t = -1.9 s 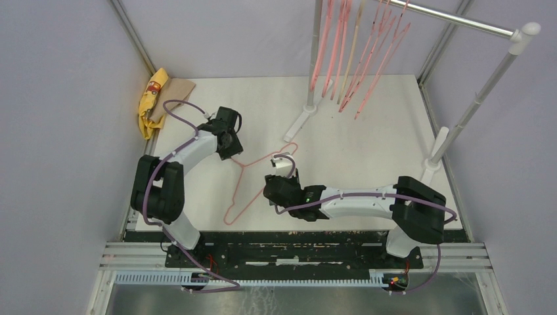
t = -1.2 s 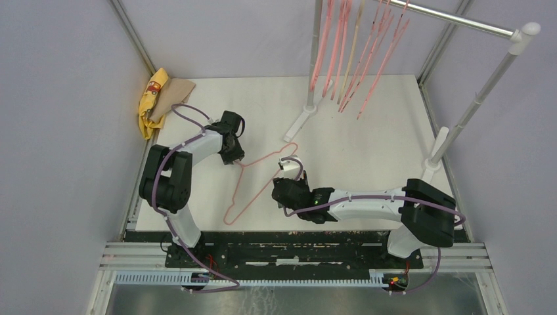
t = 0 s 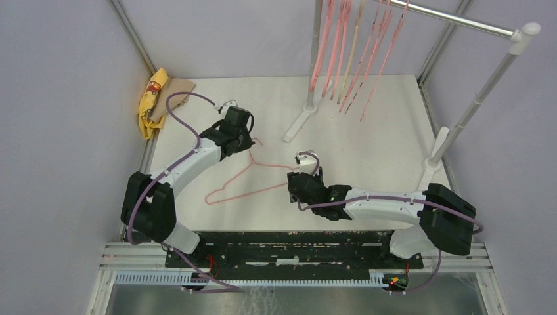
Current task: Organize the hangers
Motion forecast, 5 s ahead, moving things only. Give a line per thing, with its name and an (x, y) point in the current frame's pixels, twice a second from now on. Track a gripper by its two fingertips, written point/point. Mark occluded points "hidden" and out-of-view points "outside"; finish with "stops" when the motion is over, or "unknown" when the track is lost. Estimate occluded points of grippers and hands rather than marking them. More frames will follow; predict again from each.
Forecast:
pink wire hanger: (257, 176) (257, 176) (257, 176) (257, 178) (263, 186) (285, 196) (292, 199) (292, 199) (292, 199) (285, 197) (268, 190)
robot's left gripper: (247, 143)/(247, 143) (246, 147)/(251, 146) (233, 159)/(250, 153) (230, 163)/(248, 157) (227, 166)/(245, 160) (225, 170)/(243, 164) (226, 174)/(244, 168) (223, 173)/(243, 165) (215, 161)/(234, 151) (215, 166)/(235, 157) (215, 166)/(234, 158)
robot's right gripper: (292, 188)/(308, 184) (280, 167)/(302, 161) (301, 173)/(319, 171) (306, 175)/(320, 175) (312, 170)/(312, 170) (334, 156)/(334, 156) (325, 155)/(334, 155) (276, 206)/(292, 201) (262, 233)/(279, 228) (265, 236)/(279, 234) (280, 230)/(280, 230)

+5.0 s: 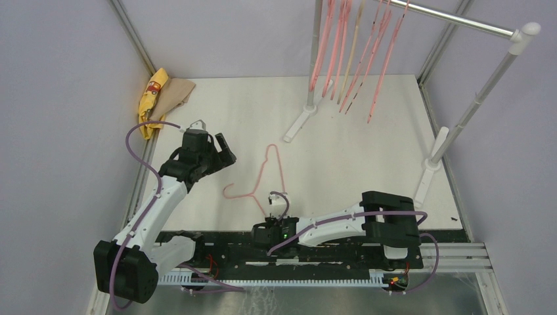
pink wire hanger: (266, 191) (292, 167) (331, 143) (357, 138) (362, 135) (343, 146) (325, 146) (310, 148) (300, 154) (298, 153) (289, 157)
robot's left gripper: (215, 166)/(235, 158) (214, 165)/(234, 156) (215, 165)/(235, 156) (217, 166)/(237, 157) (218, 163)/(237, 155) (240, 169)/(257, 164) (264, 159)/(275, 158) (270, 158)/(281, 156) (278, 148)/(282, 147) (270, 152)/(276, 150) (256, 156)/(264, 152)
robot's right gripper: (277, 231)/(277, 231) (308, 207)/(308, 207) (349, 192)/(349, 192) (370, 187)/(370, 187) (379, 189)/(379, 189) (353, 199)/(353, 199) (342, 192)/(342, 192) (326, 194)/(326, 194) (318, 204)/(318, 204) (314, 204)/(316, 203) (291, 204)/(312, 196)

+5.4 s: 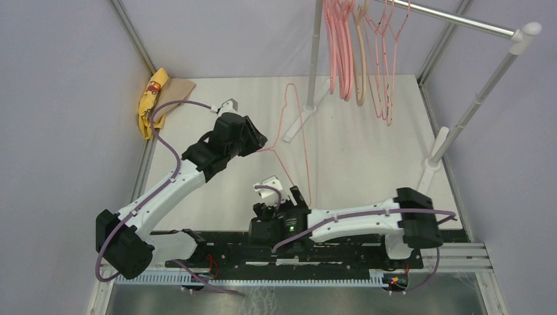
pink wire hanger: (288, 145) (279, 151) (276, 155) (306, 147) (328, 145) (356, 142) (382, 140) (402, 112) (426, 84) (432, 51) (436, 47)
robot's left gripper: (257, 142)/(266, 139) (249, 151)/(258, 147) (250, 159)/(258, 156) (243, 151)/(263, 147) (238, 154)/(258, 149) (245, 157)/(266, 152) (253, 155)/(274, 151) (255, 149)/(276, 146) (254, 151)/(275, 148) stops
robot's right gripper: (274, 210)/(298, 199) (285, 203)/(308, 199) (307, 198)/(307, 198) (334, 199)/(334, 199) (344, 208)/(344, 208) (372, 209)/(372, 209) (368, 207)/(368, 207) (372, 179)/(372, 179) (398, 163)/(398, 163) (403, 131)/(403, 131) (408, 112)/(408, 112)

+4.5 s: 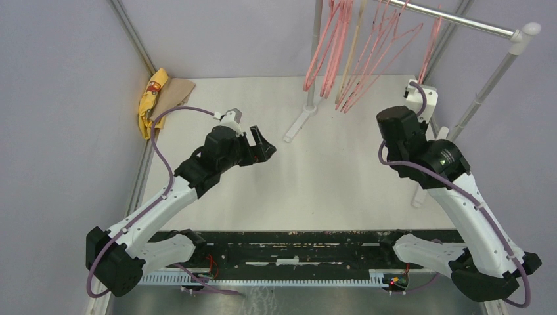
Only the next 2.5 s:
pink wire hanger: (432, 51) (436, 47) (440, 43) (433, 51) (422, 60) (431, 80)
robot's left gripper: (254, 151)/(274, 148) (252, 152)/(273, 149) (249, 151)/(270, 147) (246, 151)/(268, 146) (241, 159)/(264, 155) (236, 169)/(259, 165)
robot's right gripper: (404, 130)/(404, 130) (408, 112)/(408, 112) (403, 111)/(403, 111) (387, 119)/(414, 128) (370, 164)/(395, 172) (338, 184)/(362, 185)

